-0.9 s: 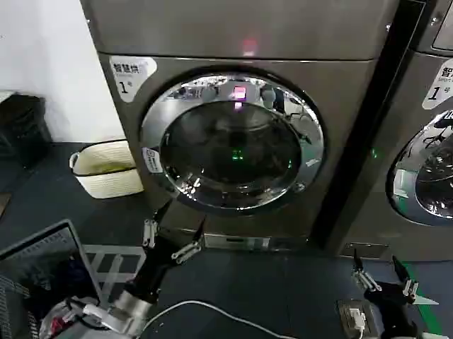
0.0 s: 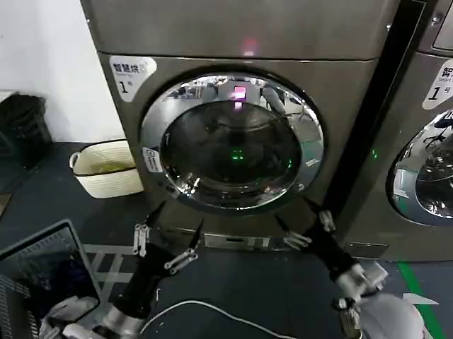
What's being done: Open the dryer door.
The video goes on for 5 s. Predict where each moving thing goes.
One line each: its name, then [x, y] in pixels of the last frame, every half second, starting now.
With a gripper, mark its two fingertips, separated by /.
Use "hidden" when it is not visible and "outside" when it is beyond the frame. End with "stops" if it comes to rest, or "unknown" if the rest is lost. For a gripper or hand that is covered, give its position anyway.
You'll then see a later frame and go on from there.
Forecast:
round chrome-rimmed glass dryer door: [232, 144] [232, 144] [232, 144] [232, 144] [232, 144] [232, 145] [229, 150] [227, 163] [239, 189] [250, 215] [294, 232]
left gripper: [166, 200]/[203, 218] [162, 204]/[200, 222] [159, 206]/[197, 225] [153, 207]/[193, 225] [148, 207]/[190, 224] [140, 207]/[183, 224] [103, 204]/[149, 216] [44, 192]/[95, 200] [107, 187]/[154, 208] [170, 182]/[214, 216] [238, 193]/[278, 234]
right gripper: [275, 215]/[304, 197] [240, 194]/[270, 177] [212, 185]/[240, 166] [181, 181]/[211, 155] [155, 180]/[185, 153] [142, 180]/[168, 154] [138, 194]/[161, 163] [147, 223]/[160, 188] outside outside outside

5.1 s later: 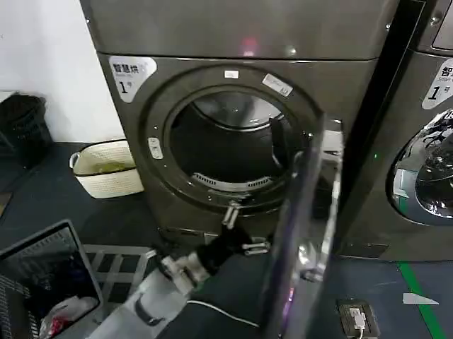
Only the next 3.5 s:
round chrome-rimmed glass dryer door: [304, 234] [389, 233] [398, 221] [408, 209] [412, 204] stops
left gripper: [252, 196]/[292, 238] [326, 202]/[355, 238] [330, 206]/[359, 245] [334, 210]/[362, 252] [269, 225]/[283, 260] [157, 246]/[150, 270] [88, 256]/[72, 280] [66, 260]/[50, 287]

